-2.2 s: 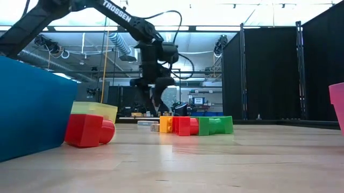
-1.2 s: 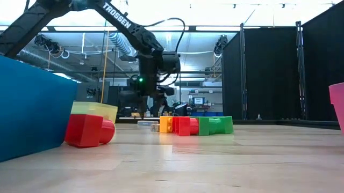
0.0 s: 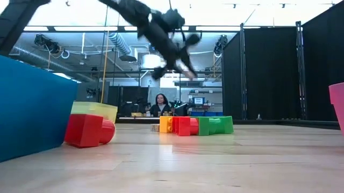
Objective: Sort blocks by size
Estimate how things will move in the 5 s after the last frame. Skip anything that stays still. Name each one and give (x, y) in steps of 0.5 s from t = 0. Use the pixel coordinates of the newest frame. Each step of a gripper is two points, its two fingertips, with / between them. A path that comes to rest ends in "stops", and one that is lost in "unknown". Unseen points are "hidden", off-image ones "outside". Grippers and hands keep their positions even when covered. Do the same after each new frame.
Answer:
pale flat wooden block: (187, 74) (211, 34) hidden hidden hidden hidden hidden hidden hidden hidden hidden
robot's left gripper: (193, 82)/(195, 80) (219, 37)/(220, 33) outside outside outside outside (157, 24)/(155, 11) (59, 81)/(69, 77) (30, 110)/(46, 112) (25, 131)/(40, 134) (29, 145)/(35, 145)
robot's right gripper: outside outside outside outside outside/(283, 1) outside/(278, 3) outside outside outside stops

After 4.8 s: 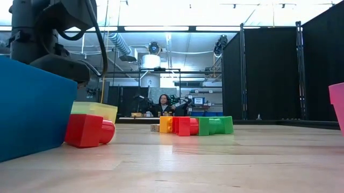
robot's left gripper: (22, 145)/(33, 146) (73, 128)/(78, 128) outside outside outside (270, 5)/outside (182, 88)/(189, 88) (175, 107)/(181, 107) (176, 122)/(182, 123) (175, 124)/(177, 125) (180, 104)/(182, 103)

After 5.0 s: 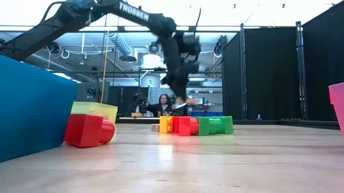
robot's left gripper: (180, 104)/(182, 103) (263, 25)/(266, 20) outside outside (188, 85)/(193, 85) (175, 116)/(180, 117) (179, 123)/(183, 126) (174, 127)/(175, 127) (211, 75)/(212, 74) outside outside

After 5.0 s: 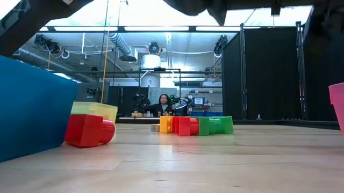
robot's left gripper: outside (226, 46)/(238, 39) (192, 101)/(202, 96) (196, 99)/(207, 96) (193, 91)/(193, 93) (193, 106)/(196, 106) (195, 107)/(199, 106) (192, 80)/(192, 80) outside outside outside
robot's right gripper: outside outside outside outside outside outside outside outside (208, 48)/(218, 52) (196, 108)/(209, 109) (189, 118)/(203, 121)

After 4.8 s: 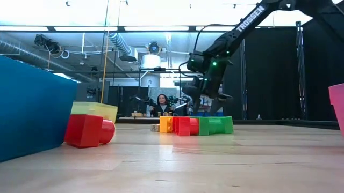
robot's right gripper: (194, 117)/(208, 120) (194, 126)/(206, 125) (199, 119)/(199, 119) (190, 109)/(195, 109) (190, 119)/(205, 119) (195, 126)/(205, 126) (201, 125)/(202, 125) (212, 119)/(214, 119) (205, 110)/(209, 109) (215, 118)/(208, 116) (214, 129)/(206, 125)

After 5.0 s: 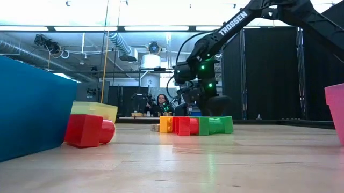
green plastic block: (222, 125) (222, 125) (222, 125) (222, 125) (222, 125) (222, 125) (222, 125) (225, 122) (228, 118) (221, 107) (204, 90)
robot's right gripper: (214, 129)/(206, 125) (214, 133)/(211, 131) (214, 105)/(213, 105) (269, 22)/(266, 32) outside outside (225, 66)/(245, 77) (200, 107)/(222, 110) (210, 132)/(230, 134) (219, 135)/(230, 136) (194, 103)/(205, 106)

